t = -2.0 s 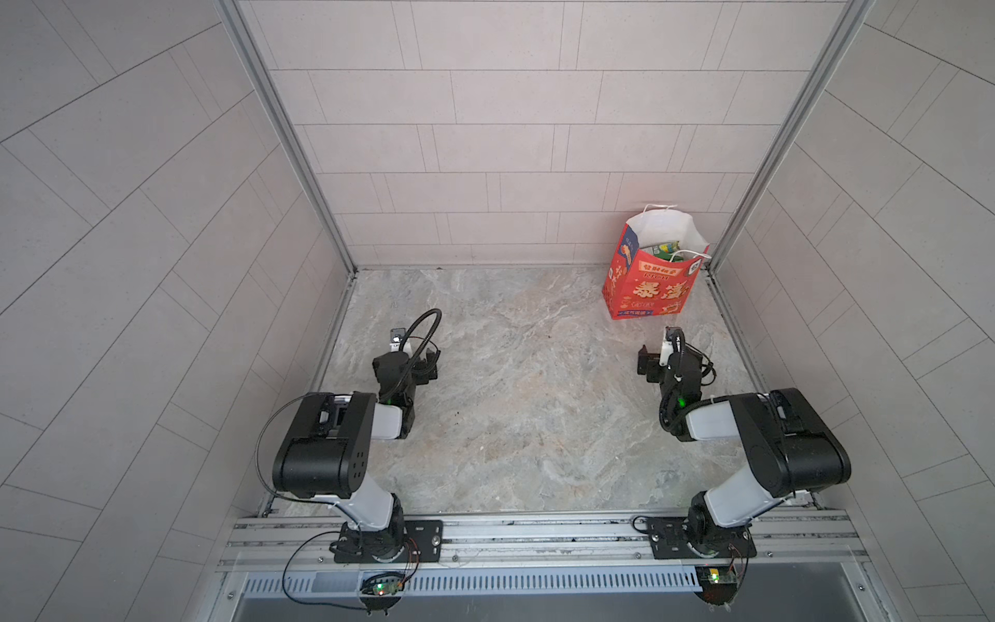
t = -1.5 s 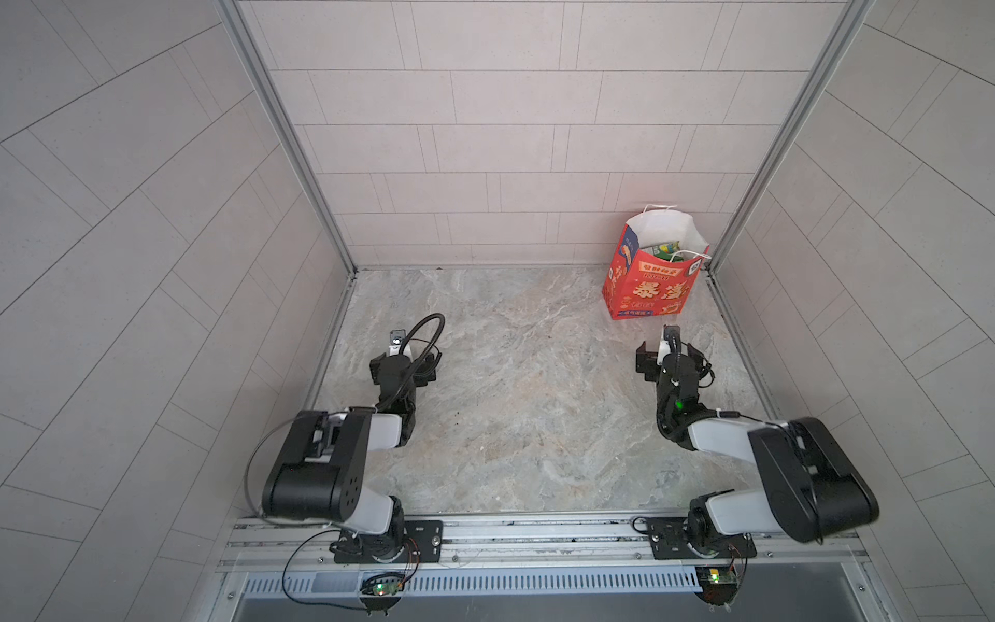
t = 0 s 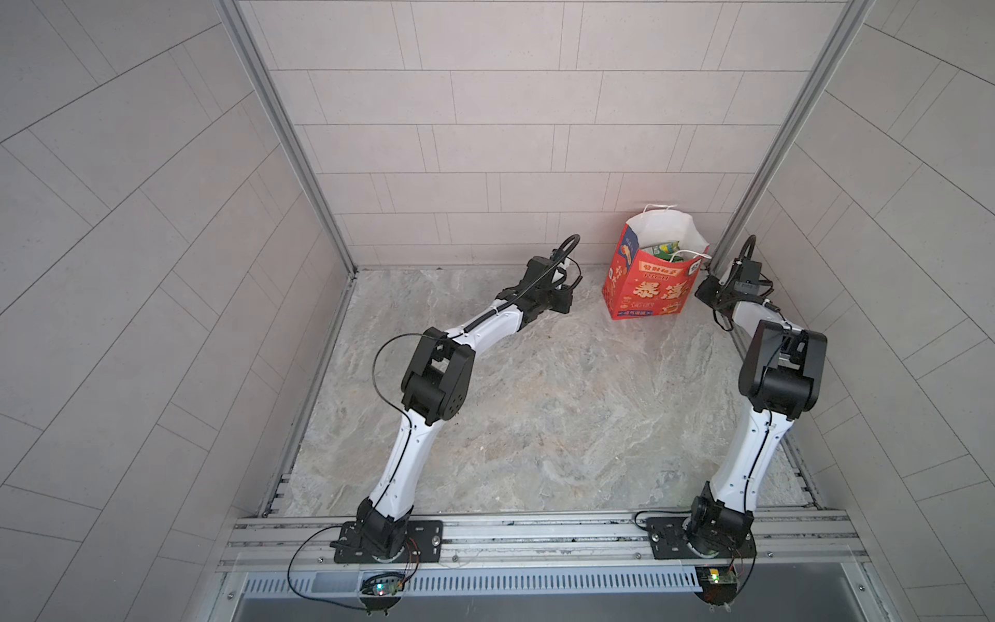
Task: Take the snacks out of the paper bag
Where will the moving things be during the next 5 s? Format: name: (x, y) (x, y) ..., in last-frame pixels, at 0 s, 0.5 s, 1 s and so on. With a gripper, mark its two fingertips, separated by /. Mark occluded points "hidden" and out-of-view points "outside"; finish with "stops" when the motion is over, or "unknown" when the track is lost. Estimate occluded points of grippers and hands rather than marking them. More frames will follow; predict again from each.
red paper bag: (653, 267) (653, 267) (652, 267) (634, 273) (595, 286) (563, 300) (537, 308) (522, 309) (522, 309) (525, 311) (530, 314)
green snack packet: (662, 253) (662, 253) (660, 253) (642, 259) (601, 275) (567, 289) (540, 301) (525, 305) stops
left gripper: (566, 299)/(569, 305) (566, 295)/(568, 301) (546, 297)/(549, 303) (509, 305)/(512, 312) (496, 321)/(497, 331) (495, 335)/(493, 348) (479, 335)/(479, 350) (471, 328)/(471, 342) (471, 307)/(471, 319) (483, 294)/(483, 306) (483, 283)/(480, 295)
right gripper: (698, 288)/(701, 295) (699, 274)/(702, 281) (697, 271)/(700, 277) (675, 280)/(678, 286) (638, 293)/(641, 299) (608, 311)/(609, 317) (579, 328)/(581, 334) (571, 329)/(572, 335) (585, 315)/(586, 320) (586, 311)/(588, 316) (591, 294)/(594, 300)

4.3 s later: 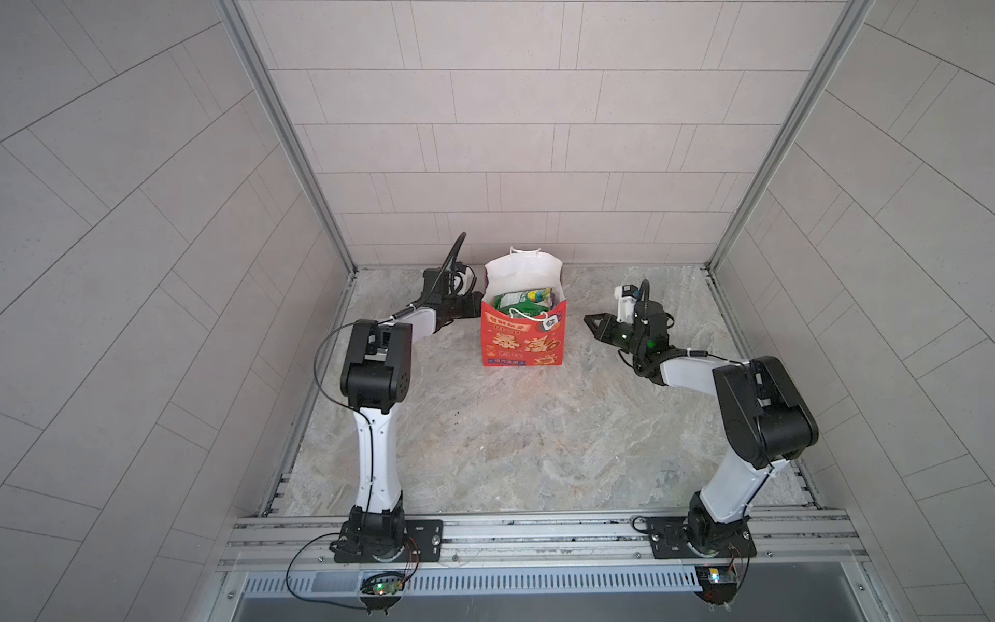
red paper bag: (522, 309) (528, 313) (533, 316) (533, 316) (533, 316) (533, 316) (533, 316) (533, 316) (547, 298) (553, 302) (557, 317)
green snack packet: (525, 305) (530, 307) (535, 309) (535, 309) (535, 309) (535, 309) (535, 308) (535, 308) (549, 294) (553, 306) (555, 328)
left gripper: (483, 299)/(483, 311) (483, 288)/(481, 299) (483, 277)/(479, 288) (469, 281)/(466, 301) (480, 313)/(477, 336) (483, 316)/(480, 339) (486, 320)/(483, 342) (485, 318)/(482, 341) (485, 301)/(482, 327) (489, 312)/(484, 339) (494, 330)/(487, 359)
right gripper: (585, 317)/(586, 322) (589, 301)/(592, 306) (594, 285)/(597, 291) (571, 269)/(585, 290) (557, 278)/(574, 291) (557, 274)/(574, 287) (558, 270)/(574, 284) (563, 273)/(571, 281) (576, 260)/(580, 265) (583, 267)/(588, 271) (589, 283)/(594, 288)

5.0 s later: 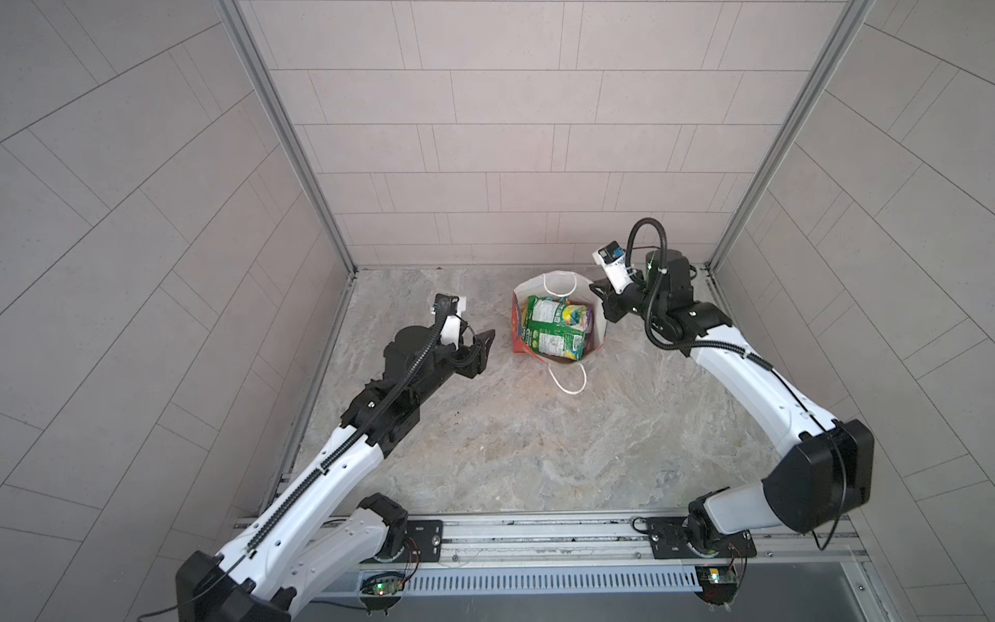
left gripper: (494, 330)/(487, 359) (535, 348)/(527, 366) (574, 346)/(565, 362) (579, 340)/(567, 353) (576, 337)/(563, 349) (575, 335)/(563, 348) (574, 334)/(562, 346) (572, 332)/(561, 344) stops

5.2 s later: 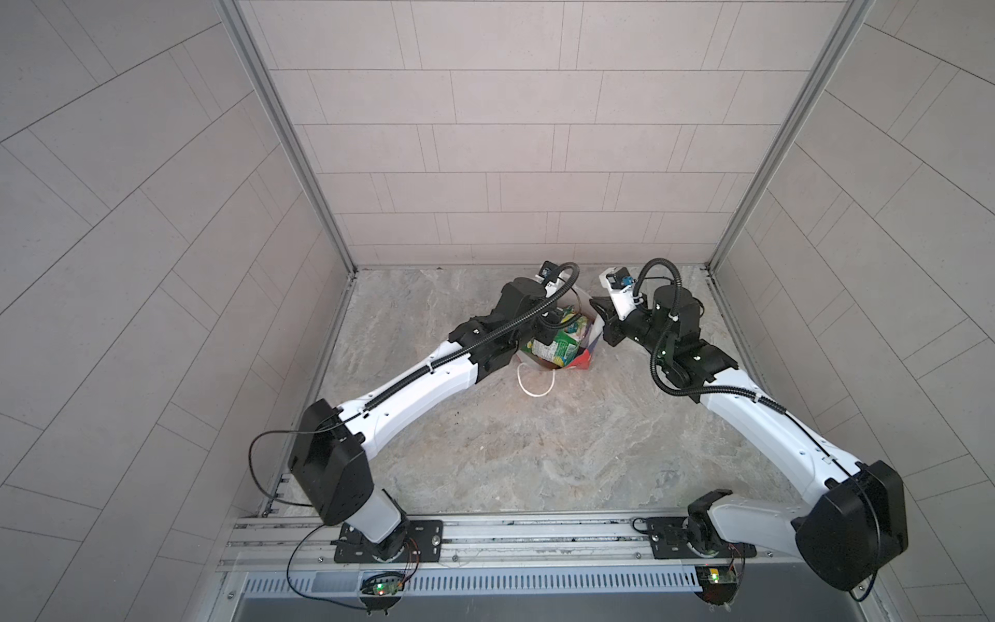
green snack packet: (558, 339) (558, 339) (558, 341) (560, 341) (560, 339) (555, 335) (525, 320) (435, 295) (403, 334) (401, 351) (393, 345)
left gripper: (571, 317)/(558, 331) (585, 322)/(569, 339) (589, 330)/(574, 347) (589, 330)/(575, 344) (586, 329)/(573, 341) (582, 323)/(571, 331) (544, 302)/(537, 308) (443, 275)/(438, 281) (409, 308)/(403, 311) (407, 323)/(401, 327) (398, 317)/(392, 320)

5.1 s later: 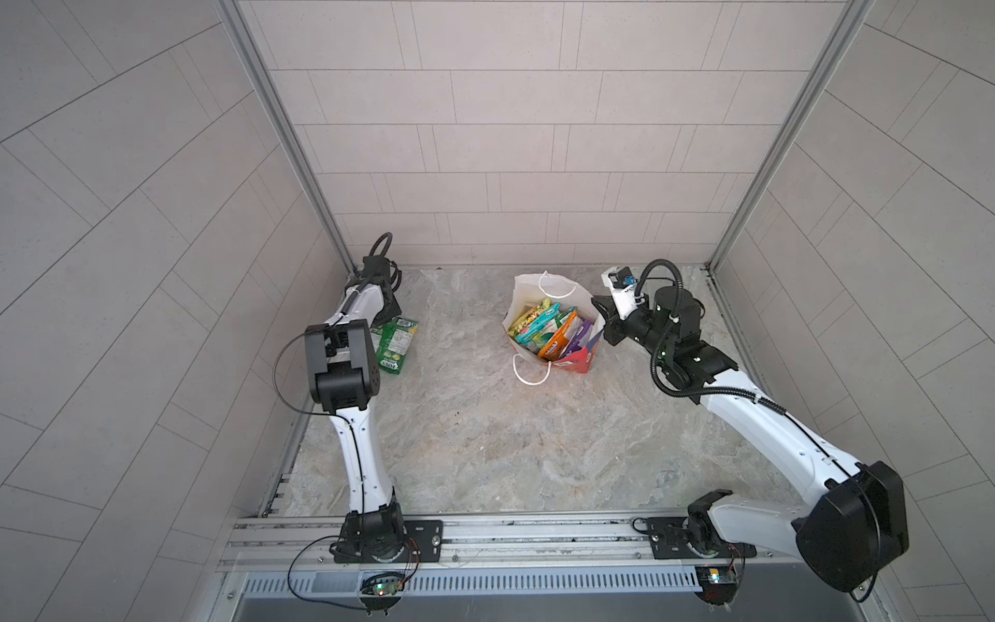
green snack packet: (392, 344) (387, 344) (388, 343) (389, 343) (390, 342) (389, 340) (389, 339) (386, 332) (384, 327) stops
left gripper: (396, 316)/(390, 319) (395, 316)/(384, 320) (397, 321)/(384, 331) (398, 326)/(384, 341) (401, 332)/(384, 353) (410, 342)/(385, 369) (418, 353)/(386, 386) (408, 353)/(375, 389) (396, 348)/(366, 382) (392, 343)/(363, 379) (400, 329)/(377, 367)

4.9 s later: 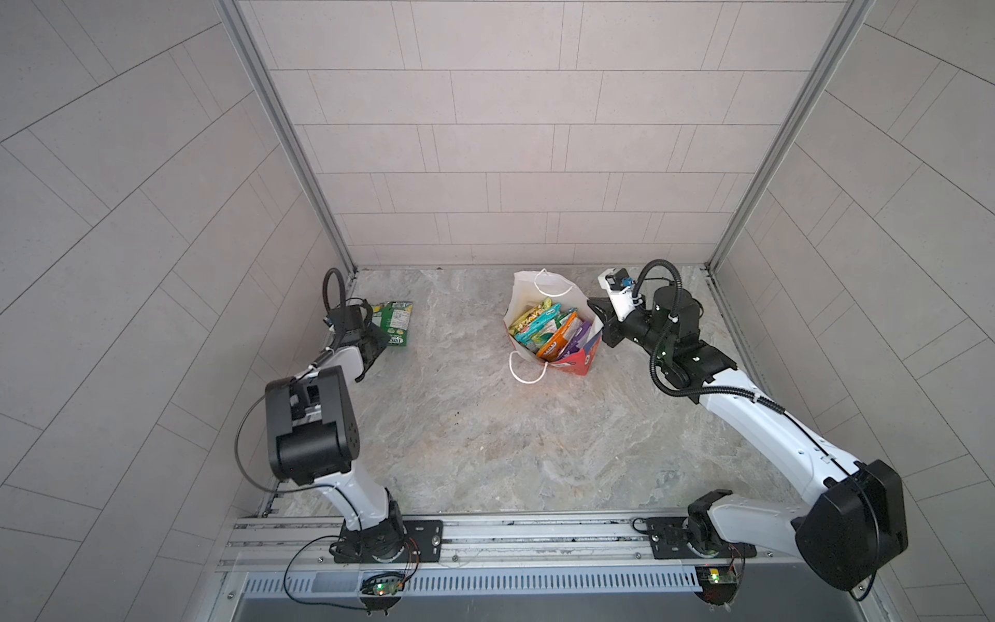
red paper bag: (552, 322) (532, 341) (541, 334) (543, 334) (545, 333) (547, 330) (547, 328) (548, 329) (550, 331) stops
left gripper: (389, 339)/(361, 378) (446, 289)/(440, 322) (510, 350)/(488, 375) (530, 340)/(512, 361) (543, 333)/(528, 350) (544, 328)/(532, 342) (544, 328)/(533, 340) (543, 325)/(531, 337) stops
right gripper: (588, 299)/(591, 303) (555, 327)/(558, 331) (569, 320)/(572, 325) (570, 319)/(573, 324) (571, 319)/(574, 323) (571, 319)/(574, 323) (571, 319)/(574, 323) (571, 318)/(575, 323) (574, 317)/(577, 322) (576, 317)/(580, 321) (591, 309)/(594, 314)

